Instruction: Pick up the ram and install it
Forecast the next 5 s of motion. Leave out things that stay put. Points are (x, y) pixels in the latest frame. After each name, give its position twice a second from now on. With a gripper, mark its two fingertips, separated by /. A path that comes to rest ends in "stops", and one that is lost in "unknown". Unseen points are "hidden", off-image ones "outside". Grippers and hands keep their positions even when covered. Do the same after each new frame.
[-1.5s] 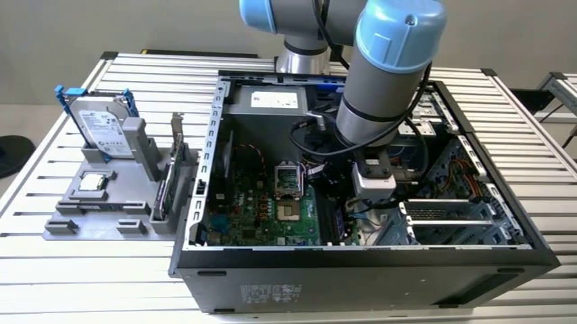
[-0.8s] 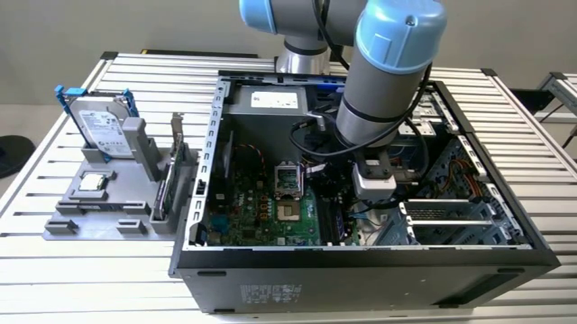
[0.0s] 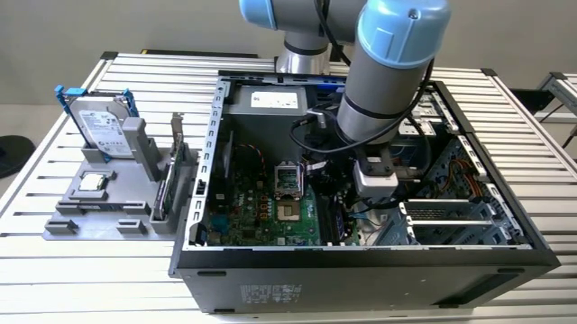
gripper: (315, 200)/(364, 200) (316, 196)/(366, 196) (317, 193)/(368, 193) (317, 191)/(368, 192) (317, 191)/(368, 192) (316, 191)/(368, 192) (316, 189)/(368, 190) (316, 188)/(367, 188) (340, 193)/(340, 193) stops

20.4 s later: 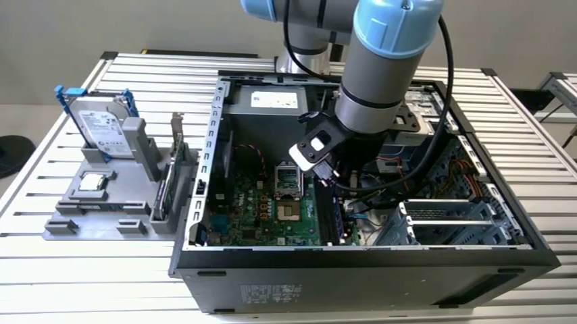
gripper: (337, 195)/(337, 195) (337, 195)/(337, 195) (337, 195)/(337, 195) (337, 193)/(337, 193) (340, 186)/(340, 186) (343, 178)/(343, 178) (345, 170)/(345, 170) (348, 162)/(348, 162) (351, 155)/(351, 155) (352, 150)/(352, 150) (353, 150)/(353, 150)

